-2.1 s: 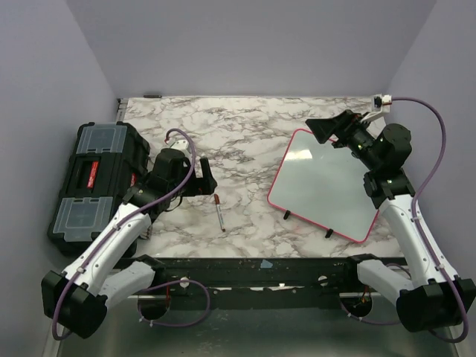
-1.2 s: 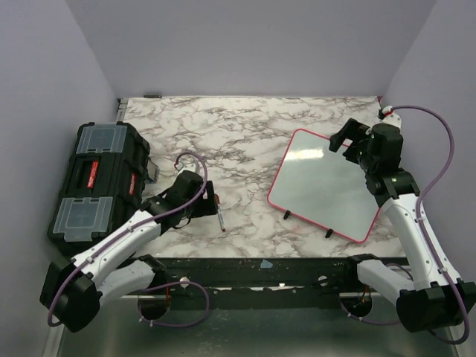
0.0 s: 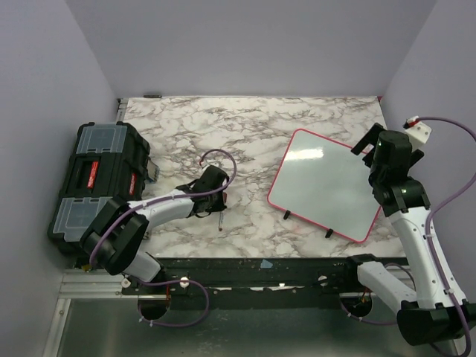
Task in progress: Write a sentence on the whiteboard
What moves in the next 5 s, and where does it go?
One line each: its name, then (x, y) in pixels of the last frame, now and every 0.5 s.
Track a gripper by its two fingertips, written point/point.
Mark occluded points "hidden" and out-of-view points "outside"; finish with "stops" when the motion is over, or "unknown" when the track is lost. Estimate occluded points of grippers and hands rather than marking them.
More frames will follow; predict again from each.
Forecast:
white marker pen: (222, 213) (233, 205) (242, 170) (245, 168) (245, 166) (245, 165) (243, 177) (244, 184) (245, 187) (245, 178) (245, 167)
red marker cap: (225, 197) (235, 188) (239, 150) (238, 149) (234, 148) (231, 147) (227, 163) (226, 171) (227, 174) (226, 169) (224, 160)
robot's left gripper: (223, 206)/(224, 206) (232, 201)/(233, 201) (241, 159)/(241, 158) (240, 160)/(240, 160) (239, 159)/(240, 158) (206, 161)/(226, 157) (214, 165)/(227, 175) (223, 169)/(229, 177) (227, 173)/(227, 174) (225, 167)/(226, 168) (221, 156)/(222, 156)
robot's right gripper: (365, 141)/(391, 158) (317, 152)/(339, 159) (272, 173)/(281, 167) (249, 176)/(256, 170) (244, 175)/(244, 175) (245, 174)/(246, 174) (246, 187)/(246, 187) (248, 195)/(248, 194) (248, 197)/(248, 196) (244, 189)/(250, 174) (249, 170)/(249, 158)

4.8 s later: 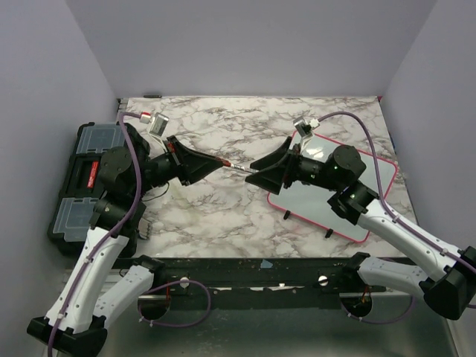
white marker pen: (245, 169) (245, 163) (246, 160) (246, 159) (245, 160) (245, 161) (245, 162) (245, 162) (245, 163) (248, 164) (265, 154)
red marker cap: (223, 162) (225, 158) (226, 155) (226, 155) (225, 156) (225, 157) (225, 157) (226, 158) (225, 159) (210, 148) (198, 149)
robot's left gripper: (221, 158)/(222, 159) (222, 154)/(222, 155) (223, 151)/(223, 151) (223, 151)/(224, 152) (222, 153)/(223, 154) (222, 154)/(223, 154) (221, 152)/(227, 156) (223, 150)/(225, 153) (224, 151)/(225, 152) (208, 143)/(209, 143) (195, 144)/(196, 144)
robot's right gripper: (246, 177)/(250, 165) (247, 165)/(246, 158) (245, 164)/(245, 160) (245, 164)/(244, 160) (245, 163)/(245, 160) (244, 162)/(244, 161) (245, 162)/(245, 161) (245, 162)/(245, 161) (245, 163)/(245, 162) (247, 164)/(247, 163) (264, 153)/(265, 153)

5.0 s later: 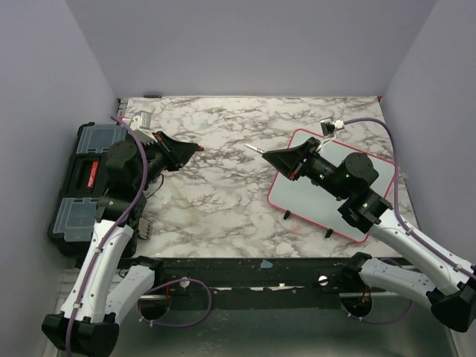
white marker pen: (266, 154) (281, 152) (285, 155) (289, 156) (298, 147) stops
red marker cap: (198, 149) hidden hidden (213, 190) hidden (213, 190) stops
red-framed whiteboard: (332, 185) (332, 185) (332, 185) (332, 185) (332, 185) (332, 185) (332, 185) (332, 185) (331, 187) (319, 182) (297, 174)
robot's left gripper: (195, 144)/(196, 144) (196, 167)/(198, 167) (199, 178)/(201, 178) (189, 183)/(209, 175) (217, 184)/(238, 186) (256, 205)/(272, 212) (280, 214)/(291, 220) (284, 214)/(291, 218) (284, 214)/(286, 215) (282, 213)/(285, 215) (257, 210)/(260, 210)
robot's right gripper: (265, 153)/(265, 152) (279, 149)/(280, 149) (284, 153)/(285, 153) (286, 154)/(288, 154) (298, 143)/(300, 143) (302, 145)/(303, 145) (305, 145)/(306, 145) (303, 145)/(305, 145) (303, 146)/(304, 146) (302, 146)/(304, 146) (299, 146)/(301, 146)

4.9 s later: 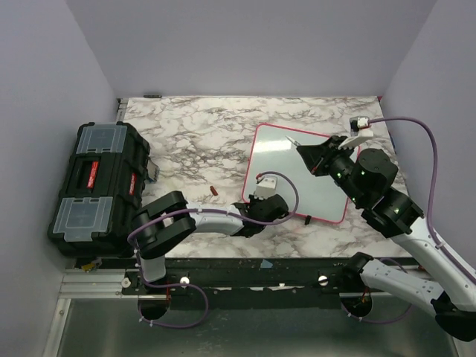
white marker pen: (301, 147) (302, 147) (303, 148) (307, 150) (308, 153) (310, 153) (310, 157) (305, 162) (299, 169) (290, 171) (286, 172)
red-framed whiteboard: (300, 173) (281, 175) (270, 178) (279, 184) stops
robot's left gripper: (262, 210)/(265, 211) (240, 214)/(243, 213) (242, 224)/(245, 225) (245, 225)/(248, 226) (246, 222)/(259, 227) (239, 206)/(261, 219) (220, 148)/(243, 162) (244, 117)/(258, 128) (253, 126)/(260, 135) (255, 135)/(259, 141) (254, 140)/(257, 145)
robot's right gripper: (300, 146)/(302, 146) (297, 147)/(299, 147) (302, 147)/(304, 147) (308, 149)/(310, 149) (308, 152)/(309, 152) (310, 152)/(312, 152) (310, 158)/(311, 158) (304, 161)/(306, 161) (300, 169)/(301, 169) (287, 172)/(289, 171) (284, 172)/(285, 171)

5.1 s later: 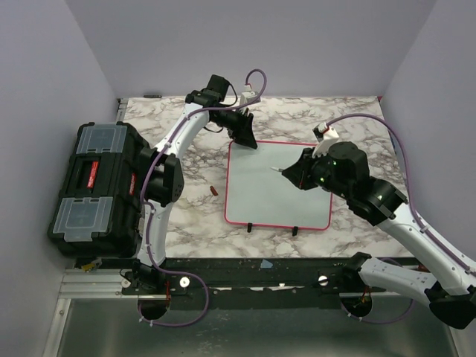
white marker pen: (286, 172) (277, 174) (269, 176) (269, 173) (271, 170) hidden hidden hidden hidden hidden hidden
robot's right gripper: (284, 171)/(285, 171) (282, 171)/(284, 171) (275, 172)/(277, 172) (269, 170)/(270, 170) (270, 169)/(272, 169) (256, 176)/(258, 175) (245, 174)/(247, 173) (238, 166)/(240, 166) (237, 168)/(239, 167) (237, 168)/(239, 168) (238, 175)/(240, 175)

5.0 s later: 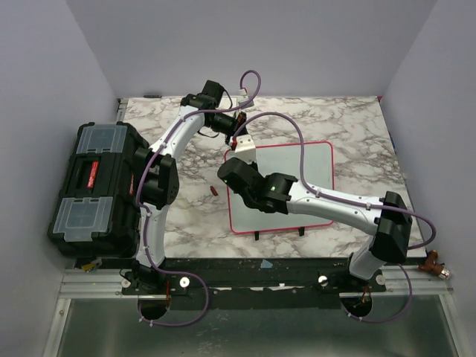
robot's right gripper: (238, 174)/(240, 174) (244, 176)/(246, 175) (238, 176)/(240, 175) (237, 174)/(239, 174) (239, 173)/(241, 172) (243, 173)/(245, 173) (245, 168)/(247, 168) (245, 165)/(247, 165) (244, 164)/(245, 164) (244, 167)/(246, 167) (244, 173)/(246, 173)

